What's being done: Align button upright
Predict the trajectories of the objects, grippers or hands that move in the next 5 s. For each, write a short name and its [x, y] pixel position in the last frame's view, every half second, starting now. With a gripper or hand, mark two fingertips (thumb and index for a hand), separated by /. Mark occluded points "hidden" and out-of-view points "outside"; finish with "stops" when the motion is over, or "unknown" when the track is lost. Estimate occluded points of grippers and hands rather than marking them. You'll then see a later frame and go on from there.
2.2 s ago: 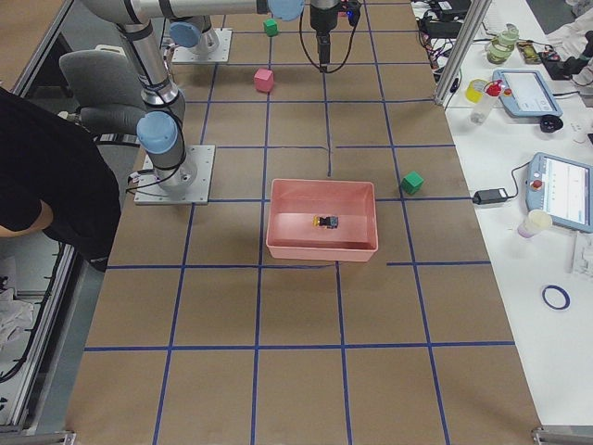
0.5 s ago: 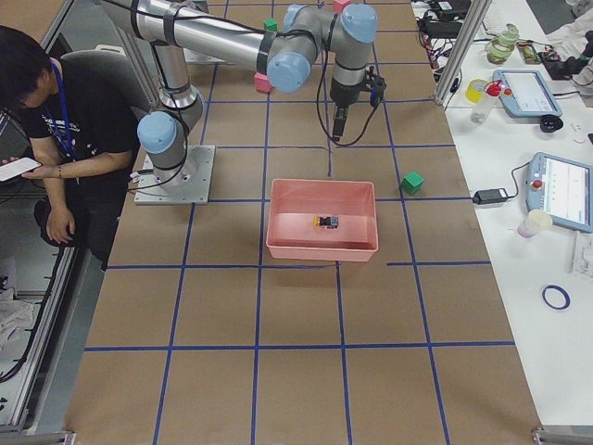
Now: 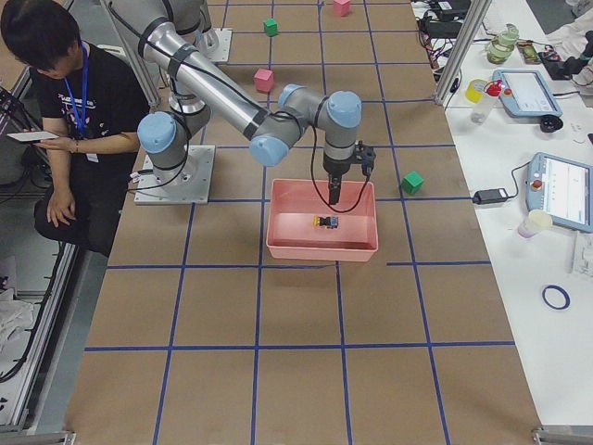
yellow-capped black push button: [326, 222] [326, 222] [326, 222] [326, 222] [326, 222] [326, 221] [326, 220] [327, 218] [331, 213] [339, 190] [344, 149]
hand on the left: [74, 212]/[74, 221] [75, 203]/[73, 211] [76, 194]/[71, 202] [77, 186]/[73, 195] [78, 180]/[73, 192] [76, 179]/[72, 191] [68, 173]/[65, 184] [63, 171]/[59, 182] [60, 174]/[56, 186] stops
hand on the right: [43, 140]/[35, 145] [52, 132]/[43, 136] [61, 124]/[50, 129] stops
robot's right gripper: [333, 181]/[332, 204] [331, 197]/[330, 220] [330, 200]/[329, 222] [332, 203]/[330, 225] [334, 207]/[333, 230] [334, 209]/[333, 231] [331, 210]/[330, 230] [330, 217]/[329, 227] [334, 215]/[334, 225] [344, 192]/[344, 202] [355, 137]/[356, 146]

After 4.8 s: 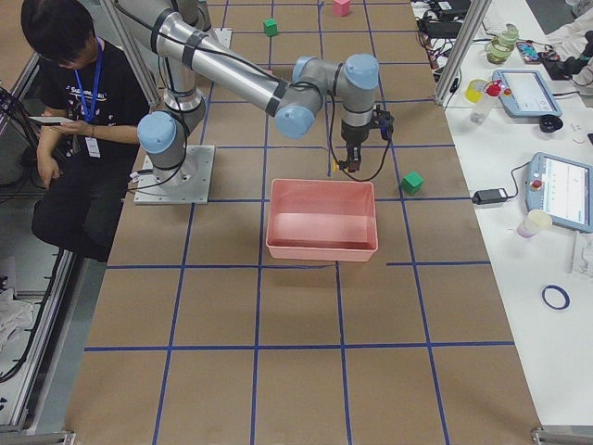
yellow-capped black push button: [346, 166] [343, 125] [339, 87] [331, 88] [324, 89] [322, 92] [320, 95] stops
robot's right gripper: [351, 161]/[352, 170] [353, 110]/[353, 118] [342, 85]/[343, 92] [331, 84]/[332, 91] [328, 88]/[329, 95] [325, 92]/[326, 99] [323, 94]/[324, 101] [322, 88]/[325, 101] [327, 80]/[330, 95] [333, 77]/[337, 95] [327, 49]/[330, 67]

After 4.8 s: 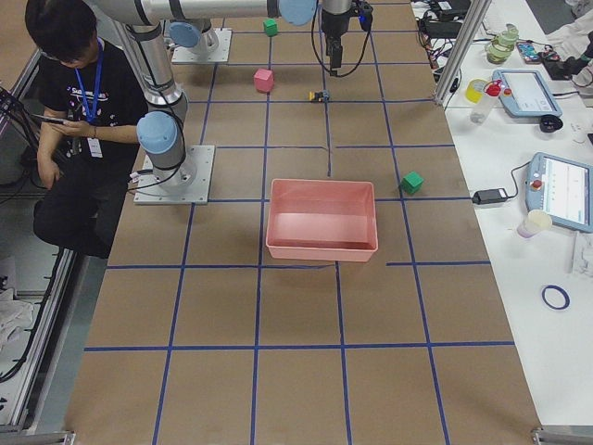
yellow-capped black push button: [319, 96] [319, 96] [319, 96] [319, 96] [319, 96] [319, 96] [319, 96] [319, 96] [326, 89] [333, 80] [331, 84]
robot's left gripper: outside [318, 1]/[317, 13] [322, 28]/[321, 40] [318, 55]/[319, 67] [319, 74]/[321, 87] [321, 89]/[322, 101] [319, 91]/[320, 104] [318, 94]/[318, 101] [327, 89]/[327, 94] [332, 79]/[335, 83] [327, 83]/[334, 85]
robot's right gripper: [330, 57]/[333, 76] [325, 43]/[329, 61] [324, 42]/[328, 60] stops

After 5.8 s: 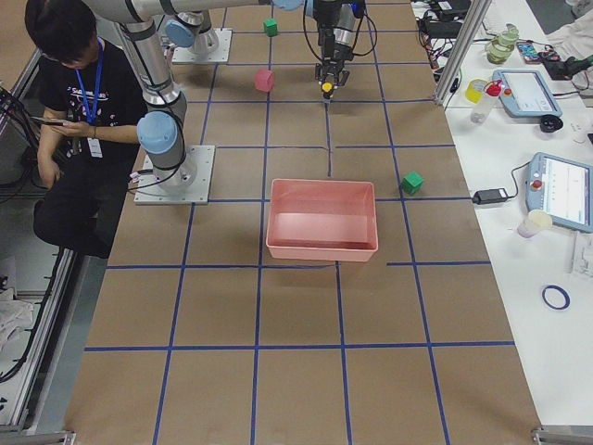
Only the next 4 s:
hand on the left: [59, 178]/[53, 188] [59, 178]/[53, 188] [59, 178]/[53, 188] [59, 178]/[53, 188] [61, 164]/[52, 173] [64, 144]/[51, 151] [66, 125]/[50, 129] [63, 118]/[47, 122] [57, 118]/[42, 121]
robot's left gripper: [324, 93]/[332, 95] [322, 93]/[333, 96] [326, 79]/[341, 82] [325, 41]/[341, 44] [311, 13]/[320, 18] outside/[309, 0] outside outside outside

